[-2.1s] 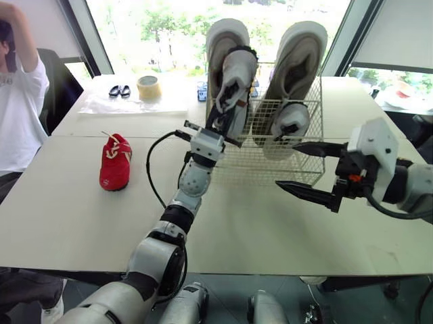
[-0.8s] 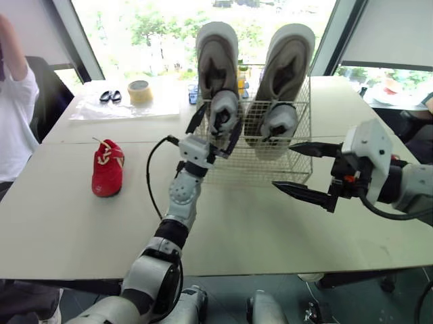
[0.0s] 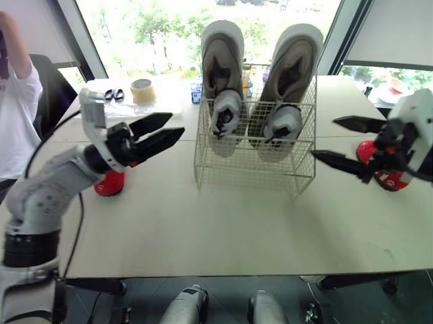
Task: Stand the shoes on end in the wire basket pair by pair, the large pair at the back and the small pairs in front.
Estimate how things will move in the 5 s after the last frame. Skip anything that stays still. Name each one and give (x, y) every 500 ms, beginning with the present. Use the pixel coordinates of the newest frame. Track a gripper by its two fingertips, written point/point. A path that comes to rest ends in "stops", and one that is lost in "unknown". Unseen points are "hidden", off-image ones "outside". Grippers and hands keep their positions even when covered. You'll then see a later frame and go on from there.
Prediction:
small white sneaker: (225, 124) (217, 124) stops
small red shoe: (384, 165) (376, 160) (377, 133) (380, 102) (383, 70) (325, 90) (251, 124) (229, 134) (235, 99) (248, 85) (266, 111)
small red shoe: (110, 168) (103, 171) stops
left gripper: (173, 114)/(185, 129) (197, 151)/(199, 177) (201, 154)/(203, 181) (200, 148)/(204, 173) (199, 142)/(205, 166) (194, 132)/(200, 150) (188, 121)/(195, 132) (193, 131)/(202, 132) (196, 111)/(204, 107) (210, 106)/(217, 101) (199, 120)/(205, 123)
right gripper: (332, 121)/(310, 152) (402, 162)/(370, 173) (411, 146)/(385, 153) (404, 117)/(388, 123) (398, 87)/(391, 92) (347, 97)/(344, 107) (285, 117)/(284, 133) (259, 111)/(258, 150) (288, 113)/(279, 128) (263, 94)/(256, 78) (279, 107)/(274, 108)

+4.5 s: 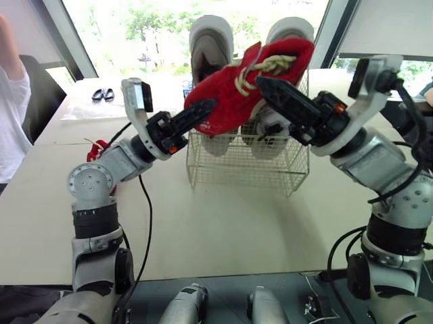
small white sneaker: (217, 122) (216, 122) (216, 122) (217, 121) (217, 121) (218, 121) (218, 121) (220, 121) (220, 119) (217, 118) (226, 118)
small red shoe: (248, 85) (266, 111) (285, 138) (281, 143) (277, 148) (275, 151) (275, 151) (277, 151) (277, 151) (275, 149) (282, 150)
small red shoe: (101, 171) (100, 171) (99, 171) (100, 171) (100, 170) (101, 170) (101, 170) (104, 169) (128, 121) (171, 62) (198, 87)
left gripper: (210, 106)/(217, 101) (199, 120)/(205, 123) (187, 134)/(192, 146) (176, 134)/(183, 146) (165, 134)/(174, 146) (147, 139)/(155, 150) (118, 153)/(120, 160) (103, 162)/(101, 167) (124, 115)/(124, 122) (158, 55)/(162, 62) (181, 82)/(188, 86)
right gripper: (263, 94)/(256, 78) (279, 107)/(274, 108) (296, 119)/(293, 138) (306, 118)/(300, 143) (317, 117)/(308, 149) (311, 113)/(302, 153) (278, 105)/(279, 153) (261, 99)/(265, 154) (264, 97)/(267, 151) (266, 95)/(267, 146) (265, 95)/(264, 145)

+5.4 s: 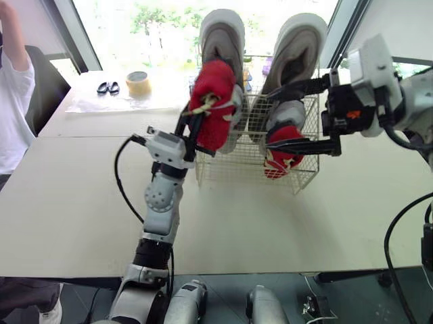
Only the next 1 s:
small red shoe: (212, 105) (226, 134) (220, 146)
left gripper: (198, 97)/(205, 100) (209, 129)/(216, 134) (179, 132)/(212, 154)

